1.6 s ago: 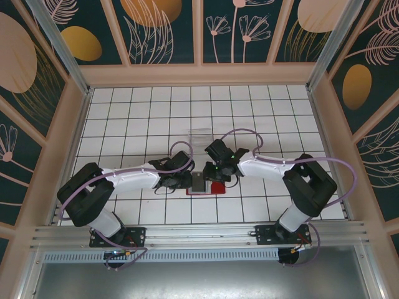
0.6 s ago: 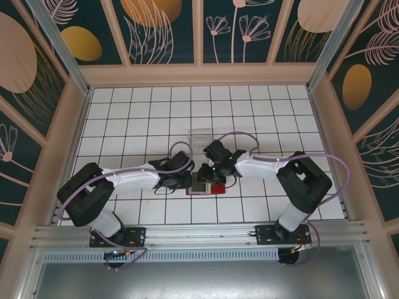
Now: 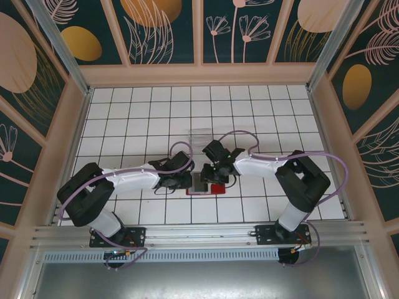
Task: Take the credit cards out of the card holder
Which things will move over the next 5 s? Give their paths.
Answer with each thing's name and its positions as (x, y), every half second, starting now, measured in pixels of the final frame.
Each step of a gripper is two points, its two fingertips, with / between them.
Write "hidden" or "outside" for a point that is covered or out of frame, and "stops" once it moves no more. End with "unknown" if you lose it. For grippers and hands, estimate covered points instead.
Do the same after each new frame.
black credit card: (201, 182) (201, 182) (201, 182) (201, 182) (201, 182) (201, 182) (205, 182) (209, 174) (210, 155) (208, 141) (203, 138)
robot's left gripper: (185, 183)/(189, 182) (186, 180)/(189, 180) (188, 181)/(192, 181) (188, 181)/(192, 181) (188, 181)/(192, 181) (188, 181)/(192, 181) (188, 181)/(192, 181) (186, 180)/(190, 180) (183, 171)/(187, 171) (173, 176)/(177, 175) (172, 176)/(176, 175)
robot's right gripper: (204, 180)/(210, 181) (204, 177)/(210, 178) (206, 178)/(212, 179) (205, 180)/(210, 181) (204, 181)/(207, 182) (205, 182)/(206, 182) (210, 182)/(210, 182) (216, 178)/(216, 178) (217, 152)/(217, 152) (210, 135)/(210, 135) (207, 138)/(207, 138)

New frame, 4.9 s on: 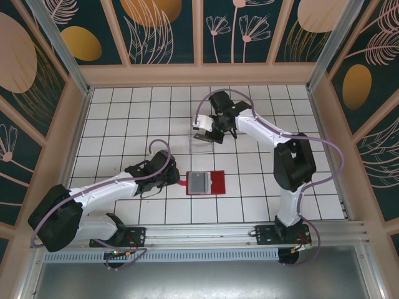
robot's left gripper: (172, 176)/(176, 175) (172, 176)/(176, 175) (172, 176)/(176, 175) (172, 176)/(176, 175) (171, 176)/(176, 175) (171, 176)/(176, 175) (171, 176)/(176, 175) (170, 177)/(175, 176) (170, 177)/(175, 176) (174, 173)/(178, 172) (170, 164)/(175, 163)
robot's right gripper: (207, 136)/(207, 136) (204, 142)/(204, 142) (203, 147)/(203, 142) (202, 140)/(203, 134) (200, 137)/(201, 130) (200, 141)/(201, 134) (199, 133)/(201, 126) (199, 134)/(201, 127) (199, 135)/(201, 128) (199, 129)/(204, 124) (202, 157)/(208, 158)

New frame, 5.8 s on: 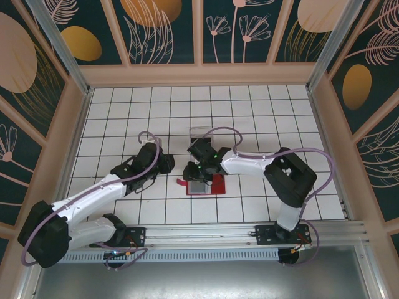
robot's left gripper: (164, 161)/(171, 159) (167, 164)/(174, 163) (170, 164)/(177, 163) (181, 166)/(186, 166) (189, 178)/(193, 178) (188, 181)/(191, 182) (189, 182)/(191, 182) (189, 182)/(191, 182) (189, 182)/(191, 182) (187, 182)/(190, 182) (191, 179)/(194, 179)
robot's right gripper: (186, 178)/(193, 179) (191, 180)/(198, 180) (200, 179)/(210, 179) (209, 181)/(220, 180) (218, 179)/(227, 179) (204, 175)/(211, 177) (200, 177)/(204, 178) (200, 179)/(205, 180) (203, 179)/(208, 180) stops

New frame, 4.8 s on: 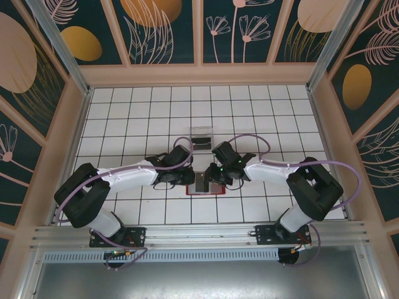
black credit card: (202, 182) (202, 182) (202, 182) (202, 182) (205, 182) (209, 181) (215, 178) (216, 161) (211, 153) (205, 145) (199, 137)
robot's left gripper: (190, 179)/(193, 179) (190, 181)/(193, 181) (190, 181)/(193, 181) (190, 181)/(193, 181) (190, 181)/(193, 181) (190, 181)/(193, 181) (189, 181)/(193, 181) (184, 179)/(188, 179) (181, 183)/(185, 183) stops
robot's right gripper: (207, 179)/(212, 180) (207, 177)/(211, 179) (206, 180)/(210, 181) (205, 181)/(208, 181) (209, 180)/(209, 181) (215, 179)/(215, 179) (218, 175)/(218, 176) (219, 159)/(219, 159) (214, 150)/(214, 149) (207, 138)/(207, 138) (199, 136)/(199, 135)

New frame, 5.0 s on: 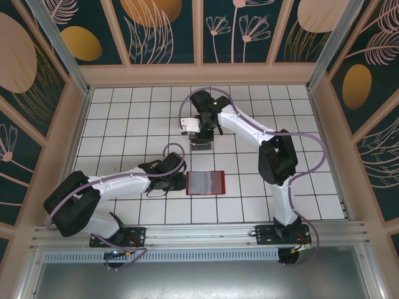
robot's left gripper: (179, 184)/(184, 184) (179, 183)/(183, 182) (178, 183)/(183, 183) (178, 183)/(182, 183) (178, 184)/(182, 183) (177, 183)/(181, 182) (173, 175)/(177, 175) (170, 167)/(175, 166) (159, 159)/(164, 158) (158, 161)/(164, 159) (160, 163)/(165, 161)
robot's right gripper: (199, 136)/(199, 135) (200, 140)/(200, 140) (202, 139)/(202, 138) (203, 140)/(203, 140) (201, 138)/(201, 132) (203, 129)/(204, 124) (209, 134)/(212, 132) (204, 157)/(207, 157) (191, 178)/(196, 178) (185, 181)/(191, 182) (188, 182)/(195, 182)

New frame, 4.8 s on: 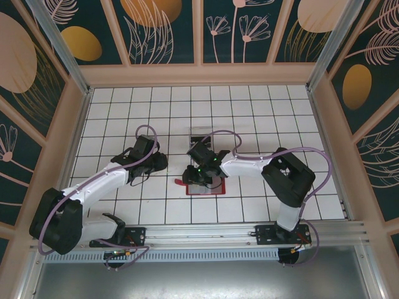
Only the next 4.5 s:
robot's left gripper: (159, 162)/(164, 161) (161, 164)/(166, 162) (163, 165)/(168, 163) (166, 164)/(171, 163) (181, 173)/(186, 173) (189, 177)/(194, 177) (189, 179)/(193, 180) stops
robot's right gripper: (186, 182)/(192, 183) (195, 182)/(202, 183) (202, 182)/(211, 182) (209, 181)/(218, 181) (214, 178)/(223, 178) (215, 175)/(224, 176) (209, 173)/(218, 175) (203, 176)/(209, 178) (200, 178)/(205, 179) (200, 179)/(205, 180)

